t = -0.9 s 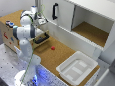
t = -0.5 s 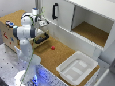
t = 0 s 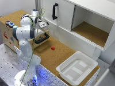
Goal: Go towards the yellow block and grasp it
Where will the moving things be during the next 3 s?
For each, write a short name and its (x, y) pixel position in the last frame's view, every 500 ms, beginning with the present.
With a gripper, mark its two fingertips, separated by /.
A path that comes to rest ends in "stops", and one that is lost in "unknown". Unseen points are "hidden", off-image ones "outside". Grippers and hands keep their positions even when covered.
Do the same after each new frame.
yellow block: hidden (35, 34) (35, 33) (37, 32) (42, 31) (46, 31) (49, 30)
gripper: (38, 30)/(33, 32) (38, 31)/(33, 33) (37, 31)/(34, 33) (37, 29)/(35, 30) (40, 26)/(38, 27) (46, 26)/(43, 26) (53, 30)/(50, 30)

